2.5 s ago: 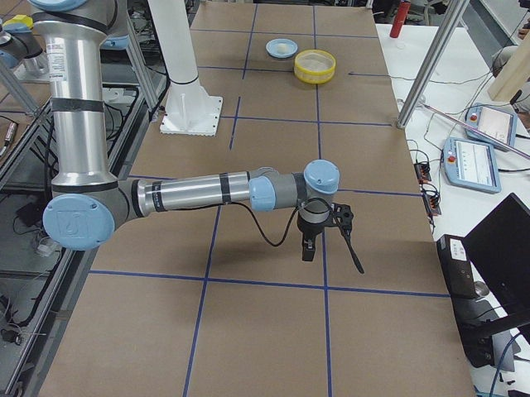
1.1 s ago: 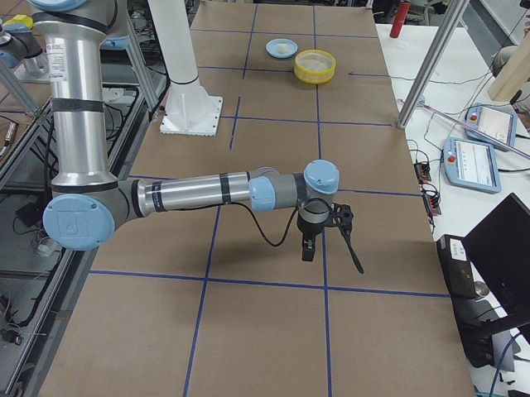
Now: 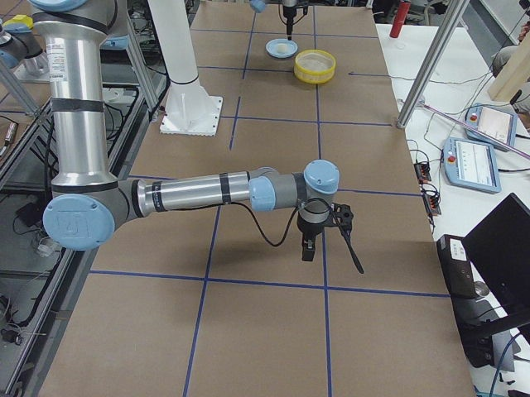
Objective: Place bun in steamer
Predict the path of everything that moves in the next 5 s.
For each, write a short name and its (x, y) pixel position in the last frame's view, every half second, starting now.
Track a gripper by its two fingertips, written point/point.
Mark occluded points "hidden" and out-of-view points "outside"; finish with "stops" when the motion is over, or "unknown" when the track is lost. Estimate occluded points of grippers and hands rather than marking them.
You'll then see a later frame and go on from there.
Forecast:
white bun: (282, 48) (282, 48) (282, 48) (282, 48) (282, 48) (282, 48) (282, 48) (282, 48) (281, 47) (278, 41) (280, 36)
robot's left gripper: (289, 37)/(287, 46) (284, 39)/(282, 47) (281, 44)/(280, 51) (283, 47)/(282, 55) (283, 48)/(281, 55) (282, 49)/(280, 55) (281, 52)/(280, 55) (281, 53)/(280, 54) (280, 49)/(279, 51) (279, 44)/(278, 46) (280, 39)/(279, 41)

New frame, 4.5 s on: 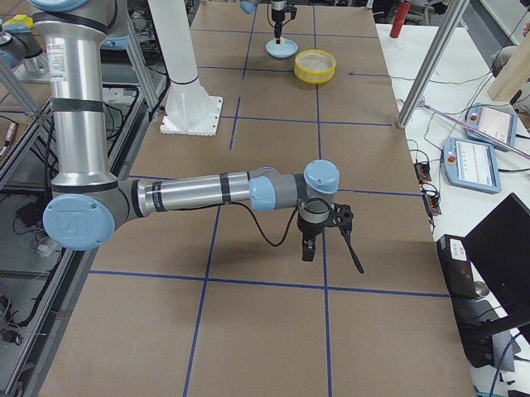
white bun: (278, 41) (280, 36) (288, 33) (301, 31) (311, 31) (313, 43) (315, 55) (315, 63) stops
robot's left gripper: (279, 44)/(278, 46) (280, 39)/(279, 41) (285, 38)/(285, 39) (301, 34)/(301, 36) (316, 36)/(316, 38) (319, 51)/(319, 53) (316, 62)/(315, 65) (314, 65)/(314, 67) (314, 65)/(313, 68) (314, 61)/(312, 70) (316, 57)/(314, 66)

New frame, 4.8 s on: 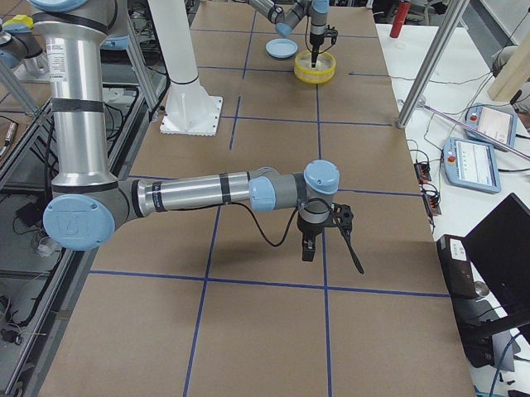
robot's left gripper: (315, 60)/(313, 70) (316, 49)/(313, 58) (324, 20)/(323, 29) outside/(315, 8) outside/(300, 3) outside/(295, 3) stops

